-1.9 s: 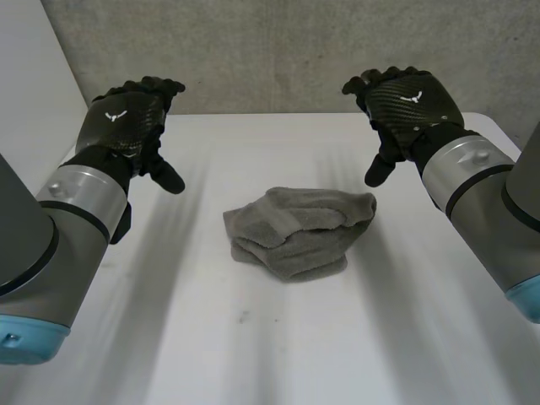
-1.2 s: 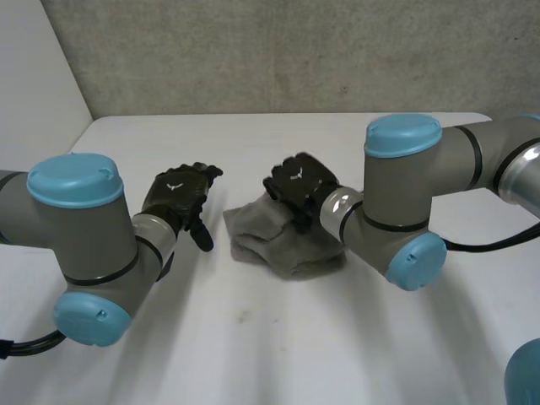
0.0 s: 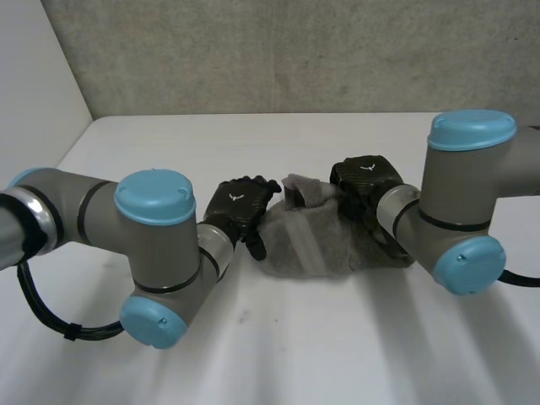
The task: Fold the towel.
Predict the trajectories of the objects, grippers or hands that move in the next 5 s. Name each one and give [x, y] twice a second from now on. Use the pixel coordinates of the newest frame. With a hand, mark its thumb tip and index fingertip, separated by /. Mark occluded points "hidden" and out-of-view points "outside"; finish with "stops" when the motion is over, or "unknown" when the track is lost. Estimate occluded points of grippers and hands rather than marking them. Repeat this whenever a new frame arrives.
grey towel: [331, 231] [334, 230] [333, 249] [332, 259] [341, 246] [299, 131] [298, 235] [297, 277] [292, 277] [265, 205] [251, 236]
left robot hand: [260, 256]/[278, 188] [258, 245]/[275, 184] [253, 235]/[270, 175] [249, 273]/[268, 205] [252, 251]/[267, 211] [195, 119]/[208, 84] [194, 216]/[221, 147] [210, 270]/[239, 197] [217, 271]/[235, 237] [183, 114]/[194, 86] [154, 242]/[165, 205]
right robot hand: [348, 209]/[333, 183] [354, 208]/[336, 178] [394, 226]/[362, 171] [360, 243]/[322, 191] [343, 196]/[324, 171] [420, 66]/[401, 34] [421, 193]/[391, 143] [391, 252]/[361, 215] [373, 254]/[354, 234] [402, 101]/[381, 53] [371, 187]/[343, 134]

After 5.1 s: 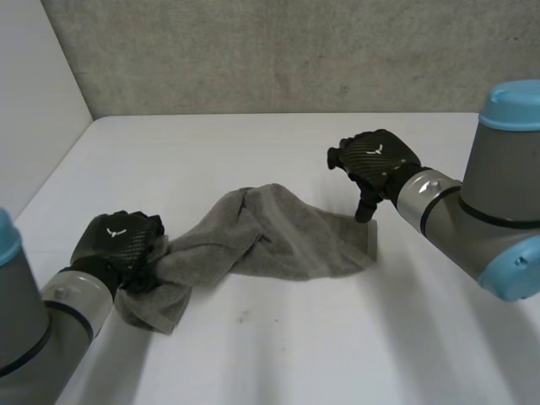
grey towel: [249, 248] [243, 252] [238, 255] [235, 257] [235, 256] [239, 254] [254, 260] [266, 255] [277, 246] [288, 238] [290, 236]
left robot hand: [148, 283]/[160, 245] [150, 278]/[164, 227] [152, 272]/[167, 210] [155, 273]/[172, 205] [159, 285]/[176, 224] [162, 288]/[180, 225] [182, 299]/[206, 243] [185, 298]/[212, 238] [184, 294]/[213, 228] [183, 290]/[215, 217] [199, 293]/[224, 237]
right robot hand: [362, 219]/[332, 165] [332, 196]/[306, 158] [302, 174]/[280, 150] [298, 179]/[276, 159] [273, 197]/[246, 157] [273, 199]/[251, 179] [321, 271]/[289, 246] [337, 287]/[303, 259] [344, 288]/[310, 257] [352, 289]/[317, 256] [354, 290]/[320, 256]

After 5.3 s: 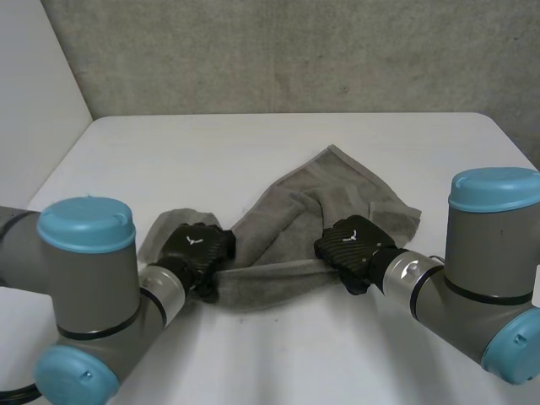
grey towel: [290, 236] [290, 230] [291, 231] [292, 231] [292, 231] [292, 231] [309, 193] [328, 186] [317, 209] [296, 224] [295, 230]
left robot hand: [210, 296]/[231, 253] [208, 283]/[228, 251] [195, 269]/[214, 240] [187, 270]/[207, 241] [188, 270]/[207, 241] [189, 269]/[207, 241] [174, 207]/[190, 182] [178, 156]/[192, 138] [186, 199]/[200, 182] [185, 268]/[203, 243] [183, 286]/[206, 232]
right robot hand: [355, 290]/[321, 256] [354, 278]/[321, 244] [387, 251]/[350, 211] [397, 219]/[369, 189] [398, 205]/[373, 182] [398, 191]/[378, 176] [465, 109]/[441, 97] [481, 88]/[460, 73] [451, 159]/[432, 145] [440, 231]/[420, 221] [459, 244]/[440, 232]

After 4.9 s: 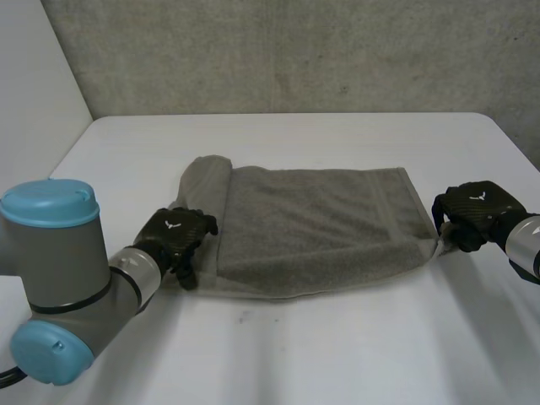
grey towel: [295, 230] [295, 230] [295, 230] [295, 230] [295, 230] [295, 230] [295, 224] [296, 216] [301, 163] [303, 89] [298, 199]
left robot hand: [191, 285]/[213, 231] [153, 288]/[178, 236] [131, 288]/[156, 239] [131, 286]/[156, 238] [132, 284]/[157, 238] [139, 286]/[159, 244] [131, 260]/[148, 234] [104, 225]/[123, 201] [82, 196]/[105, 169] outside [141, 241]/[155, 224]
right robot hand: [459, 243]/[440, 232] [458, 246]/[439, 234] [458, 248]/[439, 236] [458, 249]/[438, 236] [457, 250]/[438, 237] [457, 251]/[437, 239] [462, 239]/[443, 226] [496, 205]/[479, 190] [534, 180]/[518, 163] outside [453, 223]/[434, 205]

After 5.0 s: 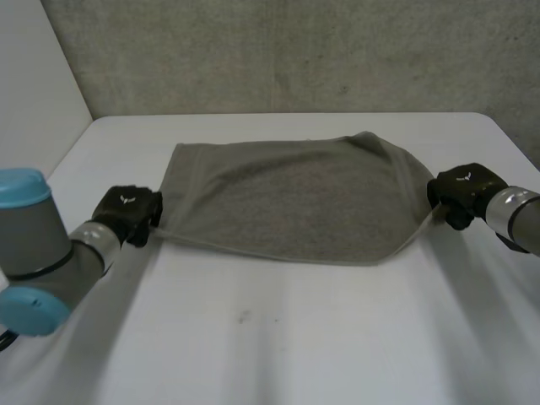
grey towel: [298, 199] [305, 221] [310, 236] [306, 228] [306, 228] [327, 231] [338, 229] [298, 233] [292, 238] [272, 239] [261, 240]
left robot hand: [141, 241]/[155, 224] [143, 226]/[159, 209] [149, 213]/[168, 188] [162, 219]/[188, 161] [153, 263]/[185, 193] [156, 267]/[184, 195] [154, 263]/[180, 189] [153, 260]/[180, 184] [159, 261]/[186, 185] [159, 251]/[185, 172] [212, 235]/[234, 156]
right robot hand: [453, 223]/[434, 205] [463, 218]/[443, 197] [467, 212]/[446, 182] [453, 215]/[431, 160] [475, 256]/[452, 218] [501, 246]/[488, 226] [435, 225]/[423, 200] [290, 239]/[249, 190] [355, 249]/[327, 213] [298, 269]/[269, 240] [311, 261]/[283, 204]

